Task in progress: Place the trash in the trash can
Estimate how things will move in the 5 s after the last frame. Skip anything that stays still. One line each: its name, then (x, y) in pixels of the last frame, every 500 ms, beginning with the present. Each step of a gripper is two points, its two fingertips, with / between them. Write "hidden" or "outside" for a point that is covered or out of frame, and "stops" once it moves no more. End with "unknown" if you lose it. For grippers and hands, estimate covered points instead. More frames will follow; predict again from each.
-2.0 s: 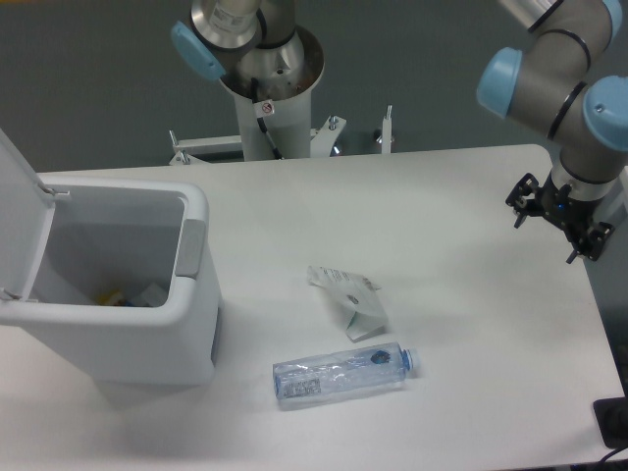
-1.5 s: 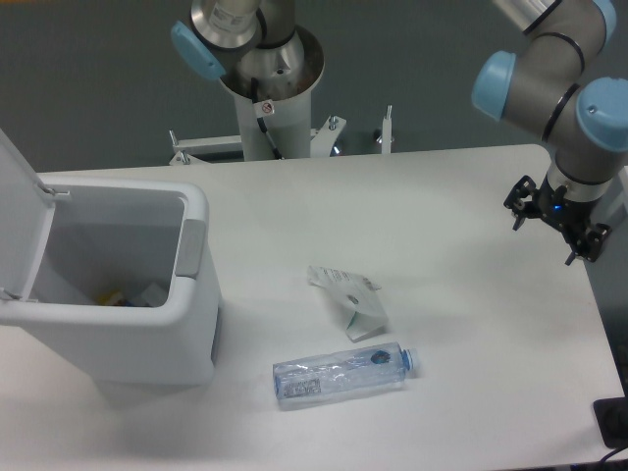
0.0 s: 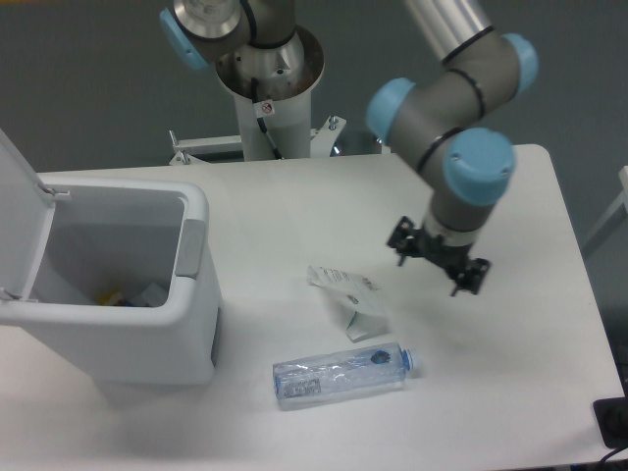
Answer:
white plastic wrapper: (350, 300) (350, 300) (350, 300) (356, 310) (360, 313) (353, 314) (309, 308) (236, 272) (178, 251) (162, 273) (145, 294)
gripper: (450, 288)/(402, 260) (382, 292)/(331, 274) (372, 306)/(321, 298) (362, 301)/(359, 300) (366, 300)/(366, 300) (374, 306)/(374, 306) (331, 301)/(331, 301) (269, 269)/(269, 269) (154, 215)/(151, 213) (154, 240)/(82, 199) (308, 269)/(229, 244)

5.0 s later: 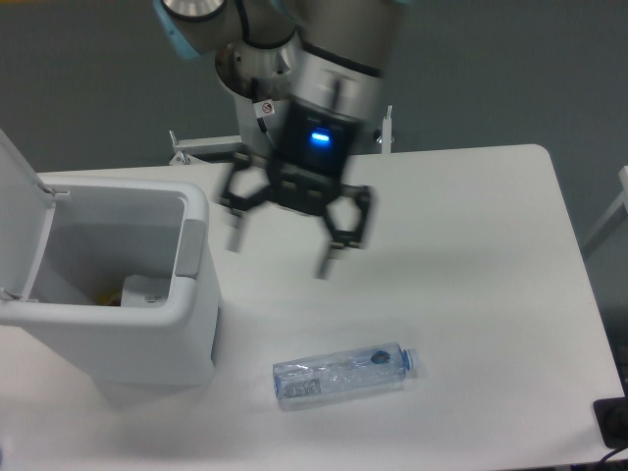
clear plastic bottle: (343, 374) (343, 374) (343, 374) (343, 374) (343, 374) (343, 374) (346, 372) (351, 368) (356, 365) (350, 387) (326, 377)
gripper: (308, 269)/(229, 244) (476, 276)/(404, 272) (496, 302)/(432, 290) (466, 334)/(403, 315) (387, 381)/(338, 344) (329, 394)/(294, 350) (312, 400)/(281, 356) (314, 394)/(299, 371) (333, 400)/(322, 386) (336, 423)/(319, 409) (327, 428)/(308, 412)

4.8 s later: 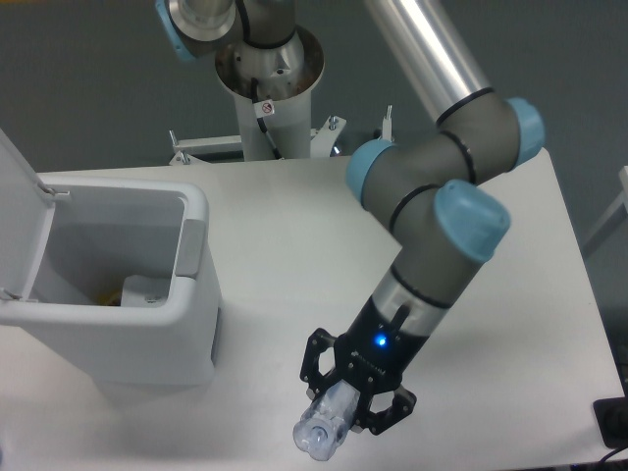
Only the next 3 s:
clear plastic bottle: (341, 402) (307, 344) (184, 273) (126, 241) (152, 261) (165, 261) (165, 261)
gripper: (330, 435)/(312, 421) (301, 372)/(279, 352) (178, 291)/(157, 267) (59, 245)/(41, 213) (97, 275)/(54, 199) (305, 300)/(240, 237) (485, 333)/(411, 305)

